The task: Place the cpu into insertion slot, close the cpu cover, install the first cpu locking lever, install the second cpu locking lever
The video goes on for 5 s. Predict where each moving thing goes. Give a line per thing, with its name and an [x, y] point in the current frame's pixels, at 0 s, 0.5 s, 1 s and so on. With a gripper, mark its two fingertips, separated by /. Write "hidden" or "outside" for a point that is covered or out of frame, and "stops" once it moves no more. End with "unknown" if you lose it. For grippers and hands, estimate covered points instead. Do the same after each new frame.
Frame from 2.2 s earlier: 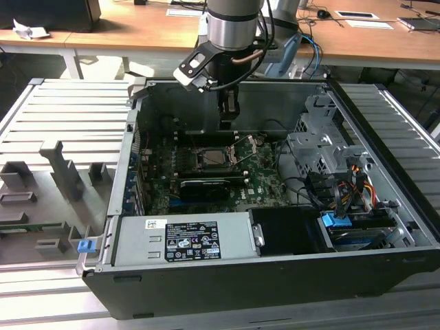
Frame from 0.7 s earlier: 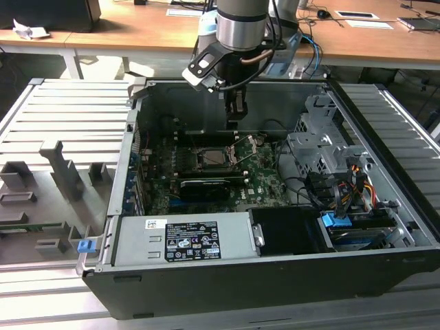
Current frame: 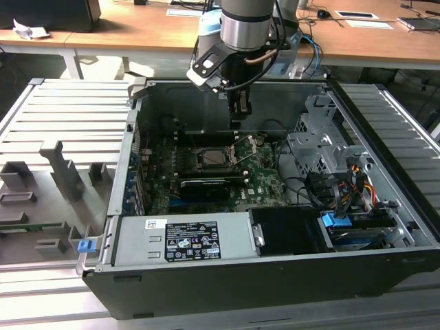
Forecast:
gripper: [234, 130]/[234, 130] [237, 130]/[237, 130] [240, 130]/[240, 130] [243, 130]/[243, 130] [245, 132]/[245, 132] [245, 133]/[245, 133] [245, 133]/[244, 133] [245, 133]/[245, 133] [247, 135]/[247, 134] [248, 135]/[248, 135] [253, 137]/[253, 137]

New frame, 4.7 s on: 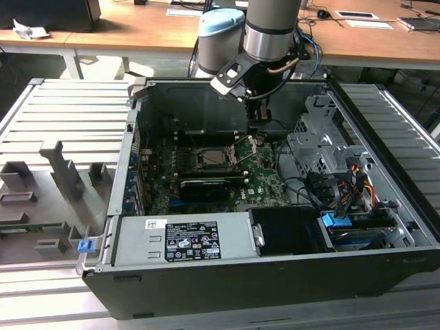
metal cpu socket cover: [243, 150] [243, 150] [243, 150] [243, 150] [243, 150] [243, 150] [242, 149] [239, 148] [235, 147] stops
gripper: [251, 136]/[251, 135] [254, 138]/[253, 138] [256, 138]/[256, 138] [259, 138]/[259, 138] [264, 139]/[264, 139] [263, 143]/[263, 143] [261, 144]/[261, 144] [255, 143]/[255, 142] [246, 143]/[246, 143] [243, 143]/[243, 143] [242, 143]/[242, 143]

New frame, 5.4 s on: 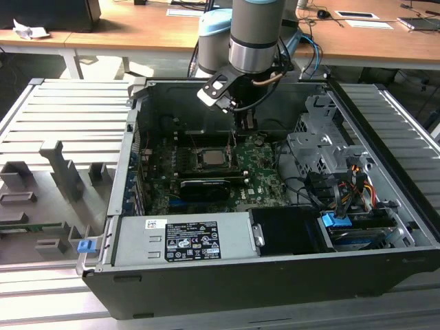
metal cpu socket cover: [231, 146] [219, 154] [214, 158] stops
gripper: [239, 143]/[239, 143] [233, 143]/[233, 143] [228, 146]/[228, 146] [218, 147]/[218, 147] [217, 147]/[217, 147] [216, 147]/[216, 147] [216, 147]/[216, 147] [216, 146]/[216, 146] [216, 143]/[216, 143] [217, 133]/[217, 133] [216, 133]/[216, 133]

